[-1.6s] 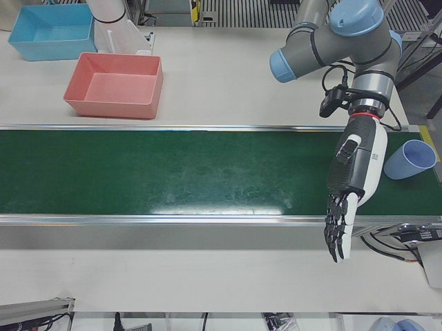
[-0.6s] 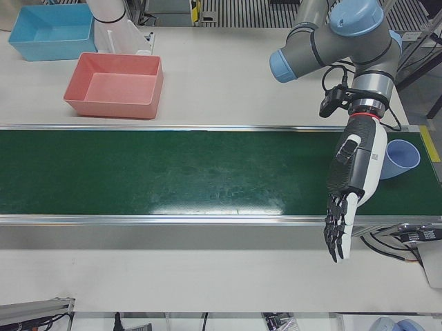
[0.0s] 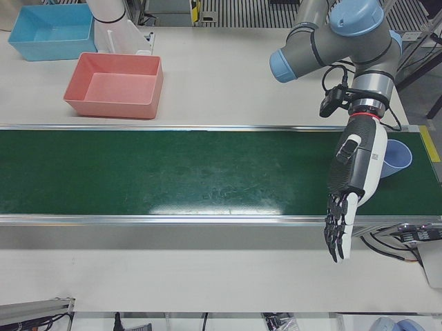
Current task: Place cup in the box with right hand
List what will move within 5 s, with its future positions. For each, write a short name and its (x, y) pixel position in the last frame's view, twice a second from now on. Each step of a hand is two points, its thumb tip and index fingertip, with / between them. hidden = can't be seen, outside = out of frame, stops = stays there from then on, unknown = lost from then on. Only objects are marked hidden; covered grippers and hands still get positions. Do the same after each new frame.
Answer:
blue plastic cup: (387, 159) (377, 159) (366, 159) (359, 159) (350, 159) (341, 159) (332, 159) (324, 159) (316, 159) (306, 158) (295, 158)

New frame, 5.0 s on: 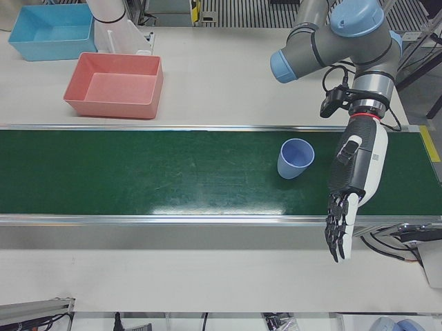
blue plastic cup: (296, 158) (288, 158) (280, 158) (271, 158) (261, 158) (250, 158) (240, 158) (230, 157) (221, 157) (211, 157) (201, 157)

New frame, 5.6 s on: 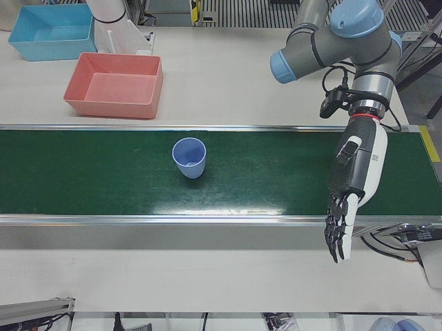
blue plastic cup: (189, 157) (181, 157) (173, 157) (165, 157) (155, 157) (145, 157) (134, 157) (124, 157) (116, 157) (108, 157) (99, 157)

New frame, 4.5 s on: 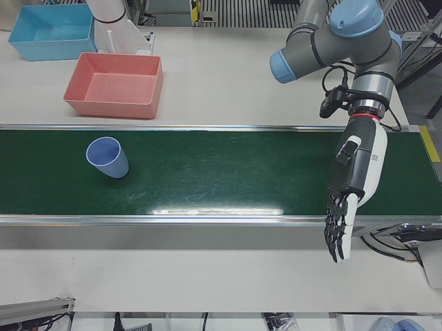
blue plastic cup: (108, 157) (98, 157) (89, 157) (78, 157) (68, 157) (62, 157) (54, 157) (43, 157) (32, 157) (23, 157) (14, 157)

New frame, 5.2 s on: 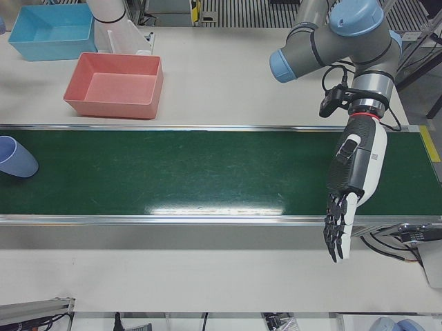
blue plastic cup: (10, 157) (5, 157) (1, 158) (0, 160) hidden hidden hidden hidden (46, 51) (65, 53) (80, 55)
left robot hand: outside outside outside outside outside outside outside outside (66, 41)/(59, 54) (81, 43)/(81, 60) (92, 44)/(96, 65)

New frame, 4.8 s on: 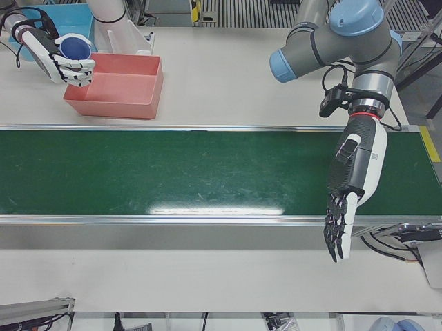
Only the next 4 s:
blue plastic cup: (77, 54) (82, 56) (87, 57) (93, 66) (99, 78) (106, 90) stops
left robot hand: (90, 44)/(94, 63) (94, 44)/(99, 67) (98, 45)/(104, 72) (81, 42)/(88, 66) (55, 38)/(62, 54) (28, 34)/(36, 43) outside outside outside

